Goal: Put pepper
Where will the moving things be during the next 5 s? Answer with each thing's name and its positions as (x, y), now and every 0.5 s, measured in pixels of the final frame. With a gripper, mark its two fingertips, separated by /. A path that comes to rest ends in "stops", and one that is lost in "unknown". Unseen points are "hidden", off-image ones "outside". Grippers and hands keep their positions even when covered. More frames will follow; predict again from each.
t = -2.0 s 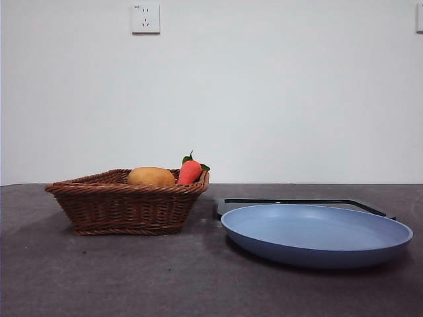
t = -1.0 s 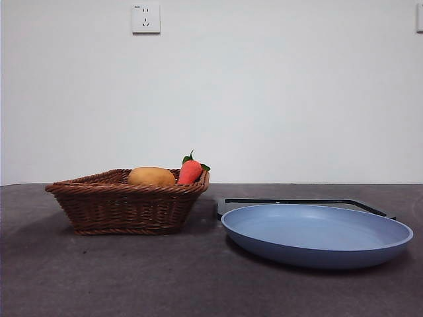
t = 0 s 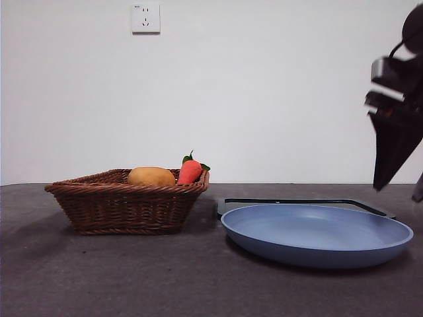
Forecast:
blue plate: (317, 236) (317, 236) (317, 181) (330, 52) (332, 45) (332, 46) (331, 50) (317, 91) (290, 149) (280, 149) (284, 154)
green pepper: hidden hidden hidden hidden hidden hidden hidden (169, 118) (234, 100) (248, 136) (257, 143)
left gripper: outside outside outside (74, 89)/(108, 76) (104, 178)/(138, 176) (103, 206)/(132, 205) (112, 181)/(132, 183) (148, 120)/(172, 125) (208, 105)/(236, 109) (217, 141)/(246, 145) (215, 137)/(251, 141)
right gripper: (377, 190)/(415, 200) (374, 231)/(391, 237) (378, 170)/(389, 176) (401, 45)/(411, 53) (403, 38)/(413, 46) (403, 38)/(413, 46) (402, 42)/(412, 50) (386, 82)/(395, 90) (357, 142)/(366, 148) (348, 141)/(356, 147) (348, 147)/(357, 153)

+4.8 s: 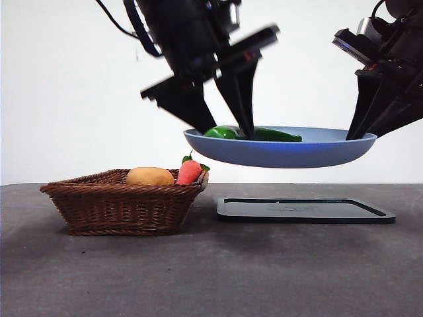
blue plate: (280, 147) (289, 165) (297, 185) (299, 201) stops
green pepper: (251, 135) (269, 157) (284, 179) (286, 194) stops
right gripper: (348, 139)/(357, 145) (348, 160)/(356, 165) (349, 181)/(356, 186) (350, 187)/(362, 193) (350, 171)/(369, 178) outside outside outside outside outside outside

